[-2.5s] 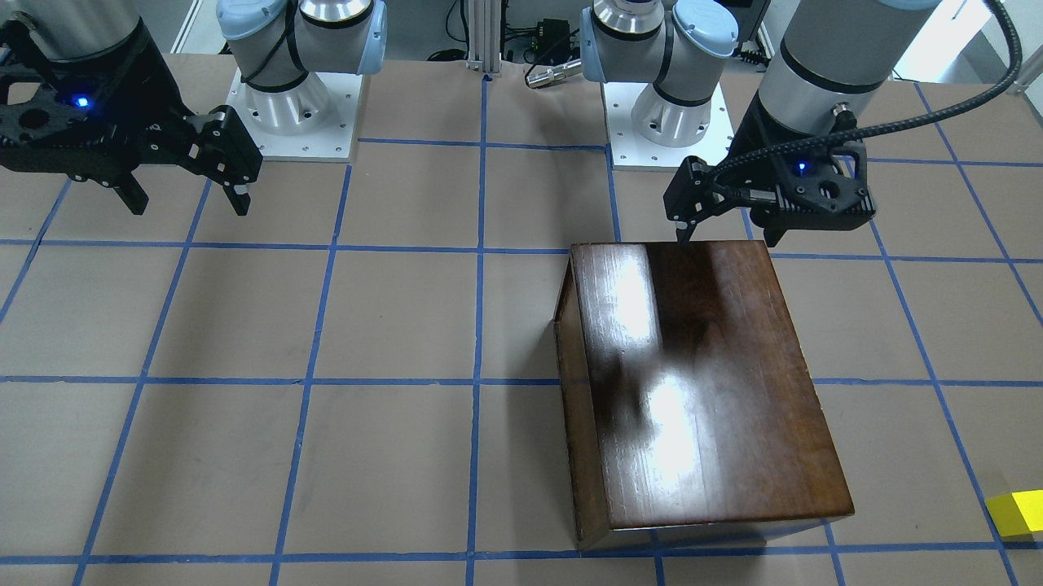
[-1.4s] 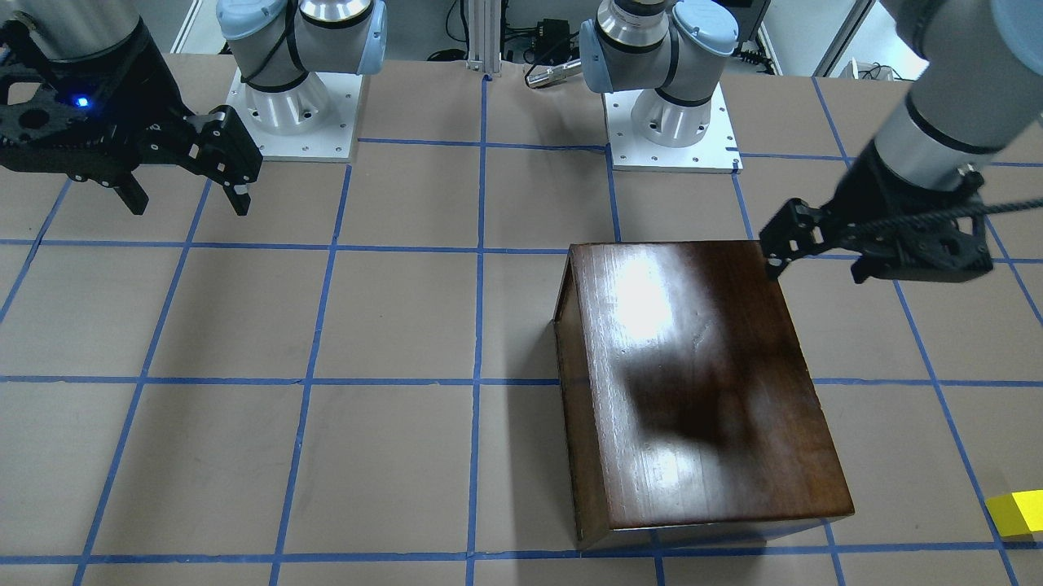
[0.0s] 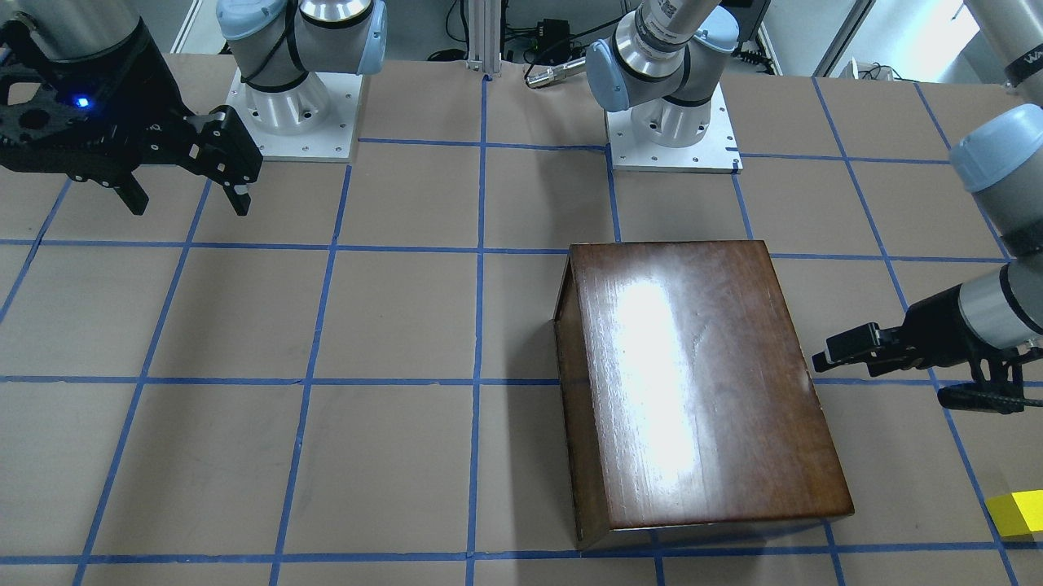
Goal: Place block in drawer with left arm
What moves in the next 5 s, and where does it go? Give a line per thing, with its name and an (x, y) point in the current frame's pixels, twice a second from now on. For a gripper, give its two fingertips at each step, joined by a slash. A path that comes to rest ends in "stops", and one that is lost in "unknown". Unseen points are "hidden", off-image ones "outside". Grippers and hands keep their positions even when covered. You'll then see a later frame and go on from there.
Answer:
light wooden drawer with dark front: hidden hidden hidden hidden hidden hidden (750, 379) (781, 379) (788, 378) (794, 378) (799, 378)
robot's left gripper: (862, 370)/(812, 366) (846, 377)/(799, 372) (837, 380)/(791, 376) (829, 382)/(785, 378) (840, 385)/(795, 380) (865, 383)/(820, 377) (893, 376)/(850, 372) (914, 369)/(873, 367) (921, 367)/(881, 365) (926, 366)/(886, 364) (937, 365)/(897, 363)

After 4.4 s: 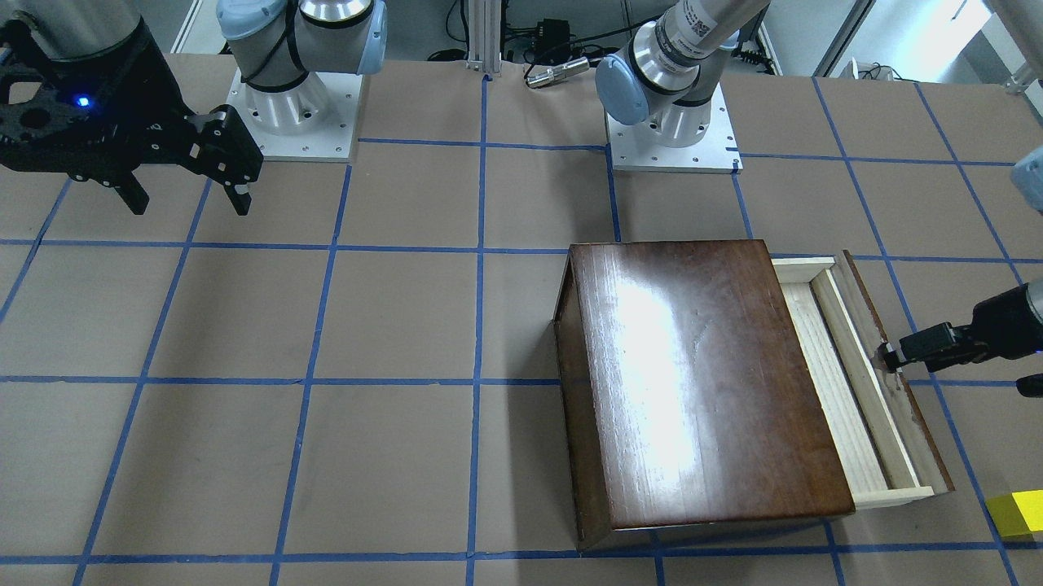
robot's left gripper: (924, 366)/(883, 364) (936, 365)/(896, 363) (970, 364)/(926, 362) (1041, 377)/(981, 359) outside/(1022, 396) outside/(1030, 428) outside/(1021, 445) outside/(1011, 459) outside/(1011, 468) outside/(1006, 480) outside/(1004, 486)

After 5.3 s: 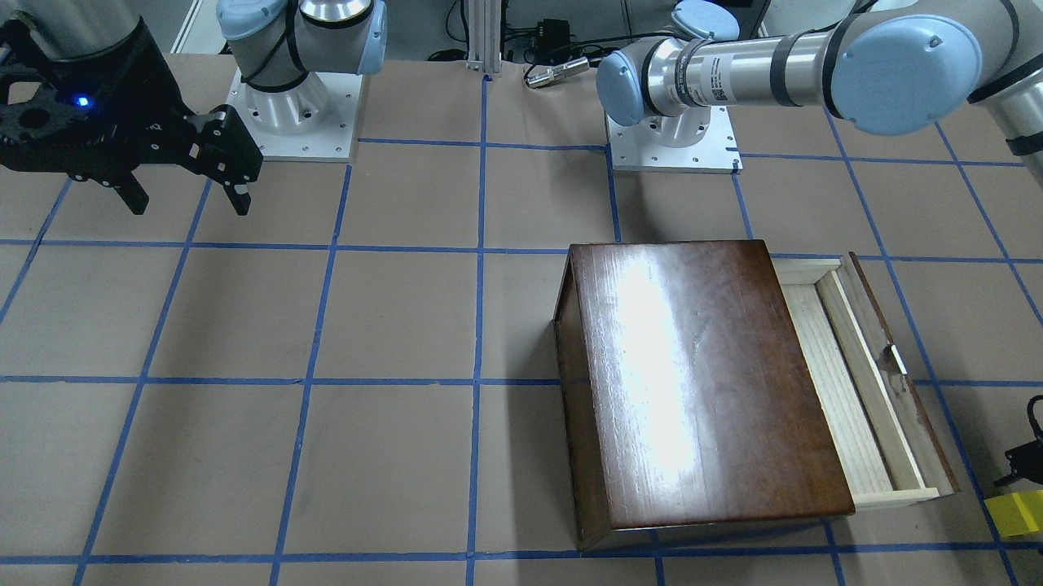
yellow block: (1019, 514) (1021, 515) (1024, 512) (1031, 497) (1027, 454) (990, 399) (926, 365) (861, 358) (850, 359) (840, 361) (834, 362)
robot's left gripper: (1039, 548)/(999, 487) (1031, 548)/(993, 489) (1025, 539)/(1002, 504) (1034, 527)/(1010, 491) (1041, 472)/(1016, 433) (988, 421)/(963, 379) (902, 380)/(882, 339) (856, 384)/(840, 345) (843, 387)/(829, 349) (834, 389)/(819, 347) (846, 396)/(821, 336)

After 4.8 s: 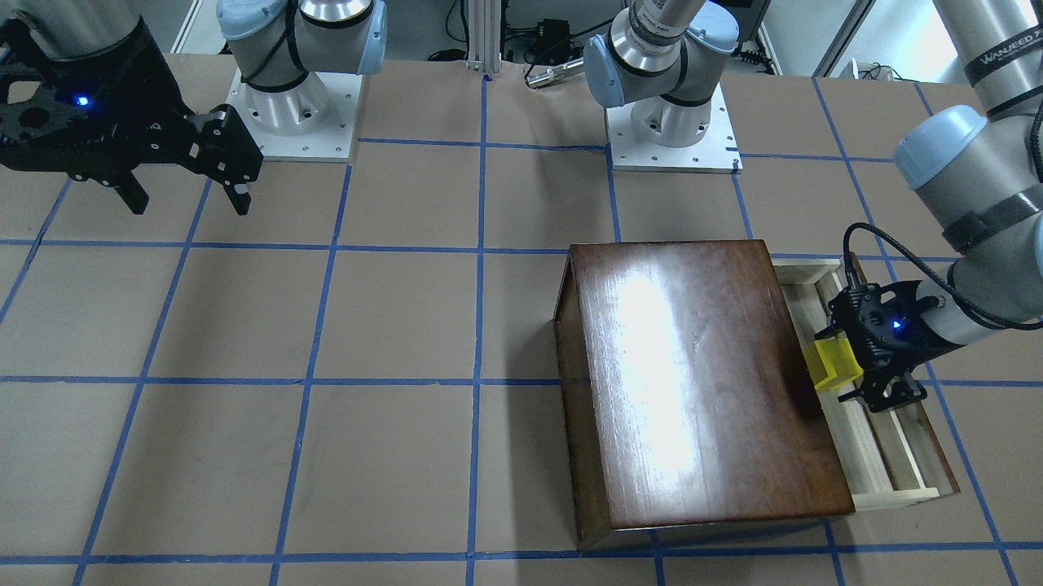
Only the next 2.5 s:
robot's left gripper: (841, 397)/(818, 338) (865, 379)/(829, 320) (891, 325)/(826, 280) (830, 280)/(751, 253) (771, 232)/(692, 226) (746, 220)/(666, 215)

